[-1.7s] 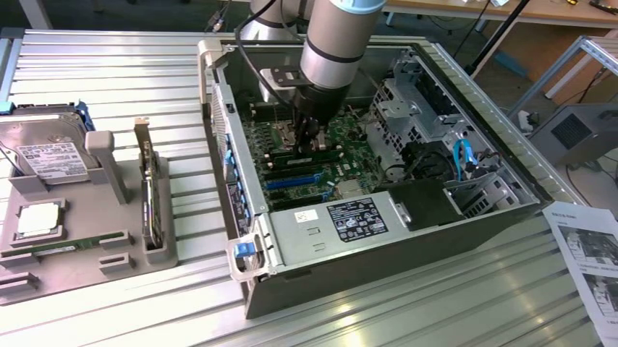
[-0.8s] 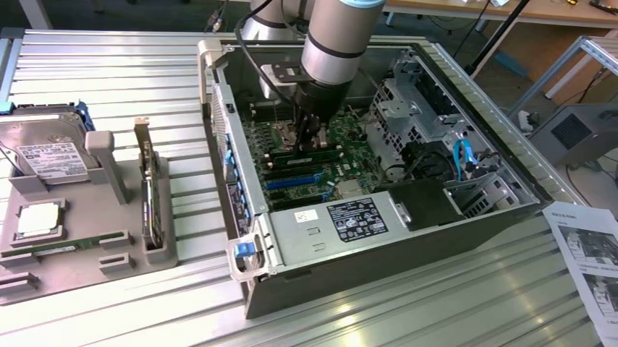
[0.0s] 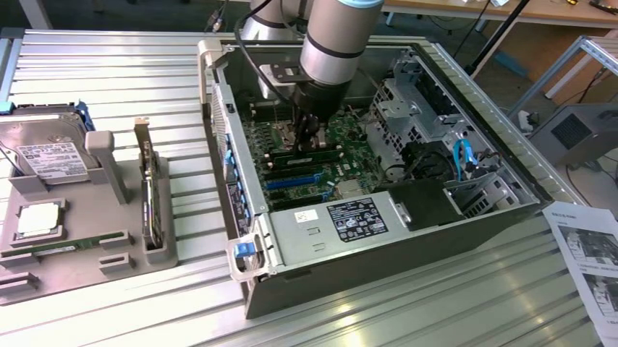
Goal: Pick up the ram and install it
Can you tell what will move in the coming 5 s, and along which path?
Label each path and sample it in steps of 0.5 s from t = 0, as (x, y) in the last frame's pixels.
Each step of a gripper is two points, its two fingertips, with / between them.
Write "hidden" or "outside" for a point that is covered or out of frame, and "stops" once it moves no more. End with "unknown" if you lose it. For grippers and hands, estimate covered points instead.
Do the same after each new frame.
gripper: (304, 158)/(304, 158) (300, 158)/(301, 159) (297, 159)/(297, 159) (292, 160)/(292, 160) (290, 160)/(290, 160) stops

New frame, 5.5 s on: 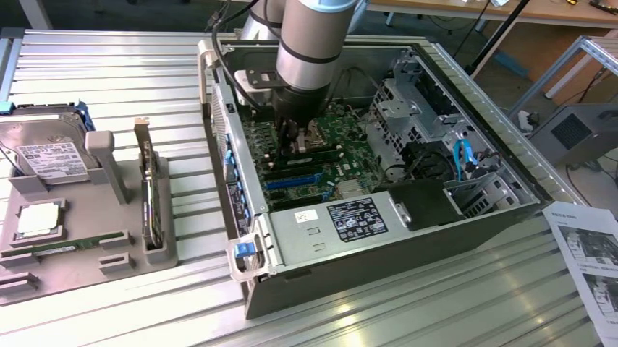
gripper: (288, 163)/(288, 163) (288, 163)/(288, 164) (288, 163)/(288, 164) (288, 163)/(288, 164) (288, 162)/(288, 163) (289, 160)/(289, 160) (289, 157)/(289, 158) (290, 154)/(290, 154) (291, 151)/(291, 152) stops

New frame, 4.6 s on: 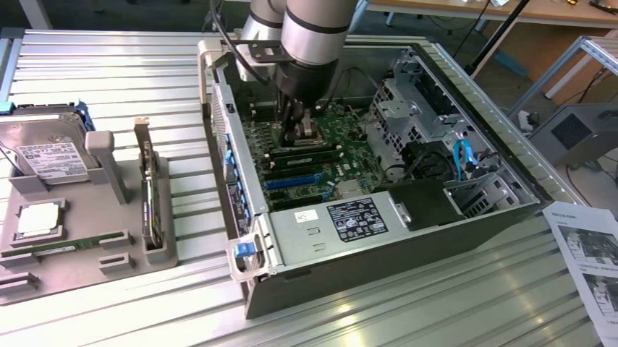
gripper: (291, 149)/(291, 149) (292, 147)/(292, 147) (292, 145)/(292, 145) (292, 144)/(292, 144) (298, 143)/(298, 143) (304, 142)/(304, 142) (309, 142)/(310, 142) (317, 141)/(317, 141) (320, 140)/(320, 141) stops

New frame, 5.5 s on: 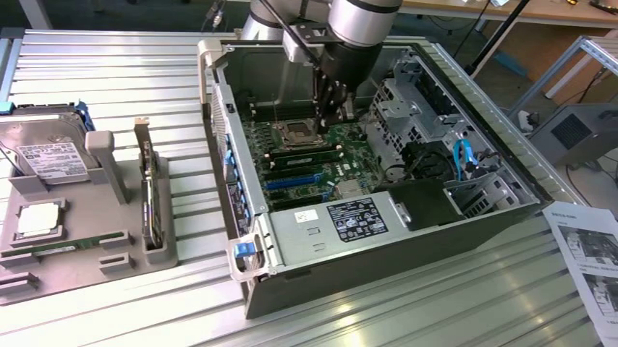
gripper: (325, 135)/(325, 135) (327, 128)/(327, 128) (328, 124)/(329, 124) (330, 119)/(330, 119) (331, 115)/(331, 115) (333, 111)/(333, 111) stops

